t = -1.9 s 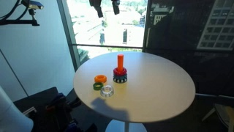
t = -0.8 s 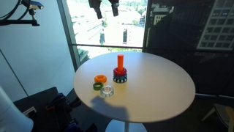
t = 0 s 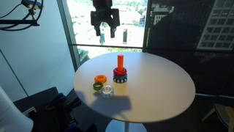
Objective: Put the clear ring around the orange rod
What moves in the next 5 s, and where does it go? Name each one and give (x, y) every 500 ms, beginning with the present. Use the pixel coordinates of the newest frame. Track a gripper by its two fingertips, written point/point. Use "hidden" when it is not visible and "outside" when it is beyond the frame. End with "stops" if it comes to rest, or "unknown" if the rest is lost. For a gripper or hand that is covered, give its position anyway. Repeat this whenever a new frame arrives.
gripper: (112, 39)/(99, 37) (113, 55)/(100, 51) (113, 59)/(101, 55) (113, 65)/(101, 60) (114, 79)/(103, 73) (115, 88)/(104, 82) (116, 93)/(106, 87) (118, 95)/(107, 88) (117, 95)/(107, 89) (117, 96)/(109, 91) (115, 95)/(112, 93)

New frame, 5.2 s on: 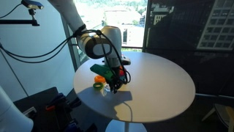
clear ring: (110, 88) (111, 75) (111, 63) (113, 50) (116, 49) (118, 49) (120, 52) (120, 54) (120, 55) (120, 61) (120, 68)
gripper: (115, 93)/(112, 91) (116, 82)/(113, 80) (118, 67)/(115, 66) (120, 54)/(117, 53) (121, 50)/(118, 49) (124, 53)/(121, 52) (125, 56)/(122, 54) (125, 57)/(122, 56) (125, 57)/(122, 56) (127, 56)/(119, 53) (126, 56)/(116, 52)

